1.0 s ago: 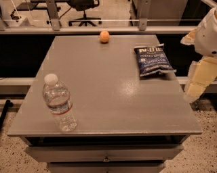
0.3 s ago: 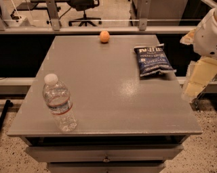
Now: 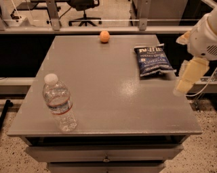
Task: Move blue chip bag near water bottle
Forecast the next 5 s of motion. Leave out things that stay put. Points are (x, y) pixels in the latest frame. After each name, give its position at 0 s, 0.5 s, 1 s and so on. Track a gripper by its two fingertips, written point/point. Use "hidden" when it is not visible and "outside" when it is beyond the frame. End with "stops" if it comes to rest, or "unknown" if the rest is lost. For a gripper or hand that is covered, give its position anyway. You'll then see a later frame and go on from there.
blue chip bag: (153, 60) (153, 60) (153, 60) (153, 60) (152, 59) (152, 58) (151, 59) (151, 60) (152, 60) (142, 65) (134, 74)
robot gripper: (177, 94)/(177, 41) (167, 85)/(174, 40) (160, 79)/(172, 41) (156, 79)/(168, 47) (156, 73)/(164, 54) (158, 67)/(162, 59) (158, 65)/(163, 58) (159, 64)/(163, 58) (159, 63)/(163, 58) (152, 68)/(155, 61) (144, 77)/(148, 70)

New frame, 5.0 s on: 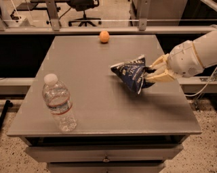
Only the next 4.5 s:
blue chip bag: (134, 74) (125, 85) (116, 91) (108, 93) (101, 94) (98, 95) (97, 95) (97, 95) stops
robot gripper: (144, 77)/(148, 70) (137, 89)/(139, 81) (129, 96)/(131, 88) (121, 99)/(123, 91) (113, 99)/(116, 91) (111, 100)/(114, 92) (110, 101)/(112, 93) (111, 108)/(111, 90) (116, 125)/(110, 78) (127, 117)/(119, 65)

